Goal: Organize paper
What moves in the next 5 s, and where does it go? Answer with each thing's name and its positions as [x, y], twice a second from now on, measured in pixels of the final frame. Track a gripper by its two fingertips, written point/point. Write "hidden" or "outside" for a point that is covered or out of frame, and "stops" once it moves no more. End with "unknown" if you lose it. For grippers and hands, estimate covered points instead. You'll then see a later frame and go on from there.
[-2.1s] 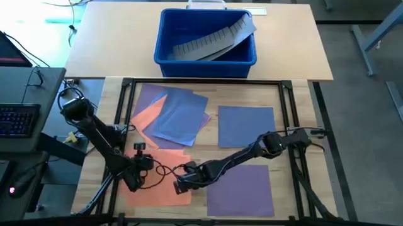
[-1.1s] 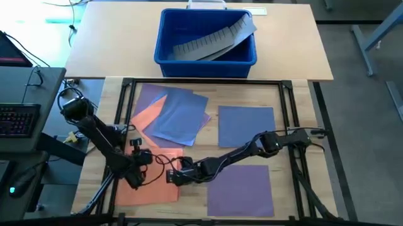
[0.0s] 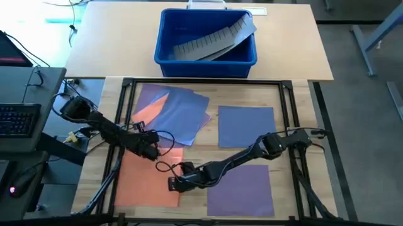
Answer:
blue paper sheet: [181, 117] [183, 125] [183, 125] [185, 132] [186, 133] [186, 133] [186, 133] [185, 132] [184, 131] [185, 131] [200, 123]
purple paper sheet: [176, 124] [178, 132] [178, 132] [180, 139] stops
orange paper sheet: [164, 121] [167, 128] [167, 129] [168, 138] [169, 140] [169, 140] [169, 140] [168, 141] [168, 142] [167, 143] [169, 138]
right gripper: [173, 188]/[171, 184] [173, 188]/[171, 184] [173, 188]/[171, 184] [173, 188]/[171, 184] [174, 188]/[173, 184] [180, 168]/[177, 162] [183, 177]/[181, 171] [186, 182]/[183, 176] [188, 185]/[185, 178] [185, 166]/[183, 163] [210, 136]/[208, 132]

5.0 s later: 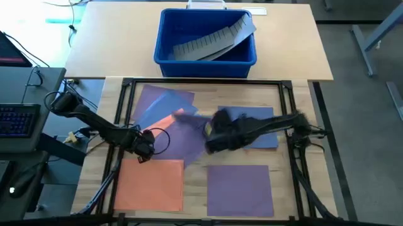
blue paper sheet: [200, 123] [234, 114] [238, 119] [243, 124] [243, 124] [243, 124] [243, 123] [245, 124] [248, 124] [256, 117] [257, 117]
left gripper: [149, 155]/[152, 153] [149, 156]/[152, 154] [173, 147]/[176, 143] [196, 137]/[199, 132] [210, 132]/[213, 127] [208, 126]/[212, 121] [207, 127]/[210, 123] [206, 128]/[209, 124] [205, 129]/[208, 124] [207, 126]/[210, 122] [210, 127]/[213, 122]
right gripper: [210, 136]/[208, 132] [255, 118]/[254, 115] [260, 122]/[259, 117] [265, 127]/[264, 120] [260, 114]/[258, 107] [263, 108]/[259, 100] [251, 94]/[248, 90] [246, 98]/[243, 95] [242, 102]/[240, 100] [259, 90]/[256, 88] [272, 97]/[269, 95]

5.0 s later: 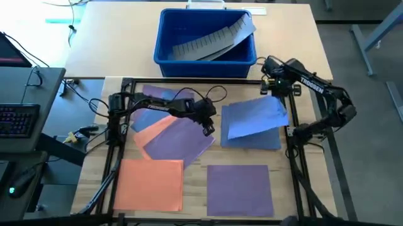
blue paper sheet: [257, 117] [254, 121] [251, 126] [249, 129] [248, 131] stops
right gripper: [272, 97]/[269, 95] [267, 100]/[264, 99] [262, 104]/[259, 102] [258, 106]/[255, 104] [257, 110]/[254, 108] [257, 111]/[254, 109] [257, 110]/[254, 109] [256, 114]/[252, 110] [260, 116]/[256, 112] [263, 122]/[259, 119] [259, 124]/[256, 120]

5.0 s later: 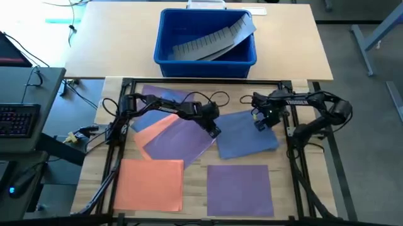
blue paper sheet: [246, 133] [247, 133] [247, 133] [248, 127] [249, 117] [252, 112] stops
blue paper stack: [246, 133] [247, 133] [247, 133] [248, 127] [249, 117] [252, 112] stops
purple paper sheet: [179, 142] [179, 142] [179, 142] [179, 142] [179, 142] [179, 142] [179, 142] [181, 142] [183, 143] [185, 144] [199, 154]
blue paper sheet: [165, 117] [165, 117] [165, 117] [165, 117] [165, 117] [165, 117] [165, 117] [167, 117] [170, 117] [173, 117] [173, 117]
left gripper: [215, 131]/[219, 127] [214, 127]/[217, 123] [215, 126]/[219, 122] [208, 122]/[211, 118] [194, 116]/[197, 111] [178, 116]/[182, 111] [168, 132]/[173, 127] [165, 140]/[170, 136] stops
right gripper: [259, 124]/[256, 120] [263, 124]/[260, 120] [253, 134]/[251, 131] [249, 133]/[246, 130] [248, 125]/[245, 121] [248, 117]/[245, 114] [233, 122]/[230, 116] [220, 127]/[217, 118] [211, 128]/[208, 120] [203, 130]/[200, 121] [216, 145]/[213, 139]

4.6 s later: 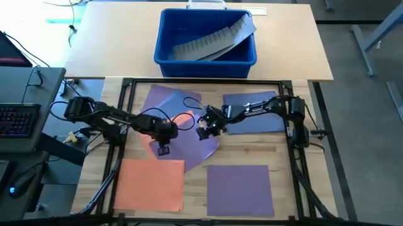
purple paper sheet: [185, 144] [203, 156] [220, 169] [230, 183] [231, 190] [229, 192] [229, 192] [231, 190] [236, 186] [241, 182] [250, 168]
purple paper stack: [239, 190] [239, 190] [239, 190] [237, 191] [233, 191] [230, 192] [229, 192] [231, 190] [236, 186] [241, 182] [250, 168]
left gripper: [166, 142]/[170, 139] [168, 140]/[172, 137] [169, 138]/[174, 135] [170, 141]/[174, 138] [170, 148]/[174, 145] [178, 163]/[182, 160] [183, 172]/[187, 169] [179, 169]/[183, 167] [172, 163]/[175, 160] [164, 158]/[167, 154] [164, 156]/[168, 153]
right gripper: [201, 130]/[198, 122] [220, 149]/[217, 143] [238, 169]/[236, 165] [247, 183]/[246, 180] [248, 188]/[246, 185] [247, 190]/[245, 186] [249, 196]/[247, 190] [246, 197]/[244, 190] [239, 191]/[236, 186] [232, 186]/[229, 182] [229, 162]/[226, 157]

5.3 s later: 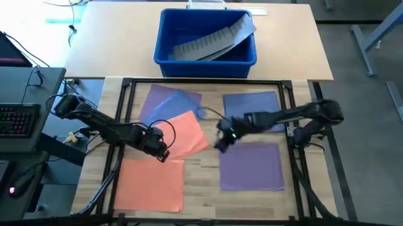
orange paper sheet: [174, 139] [173, 139] [172, 140] [170, 141] [171, 141] [176, 138] [176, 137] [177, 137] [177, 136] [183, 153] [184, 169]
left gripper: [164, 155]/[167, 152] [161, 154]/[164, 151] [161, 153]/[164, 150] [162, 153]/[165, 149] [162, 153]/[165, 149] [162, 153]/[165, 149] [163, 151]/[166, 148] [164, 149]/[168, 146] [166, 148]/[169, 144] [152, 150]/[156, 146] [140, 152]/[145, 148]
right gripper: [219, 142]/[217, 135] [201, 127]/[198, 120] [192, 131]/[189, 124] [190, 136]/[188, 130] [191, 134]/[189, 129] [198, 127]/[195, 119] [197, 128]/[194, 121] [196, 128]/[194, 123] [196, 129]/[193, 125] [201, 152]/[199, 149] [200, 175]/[200, 171]

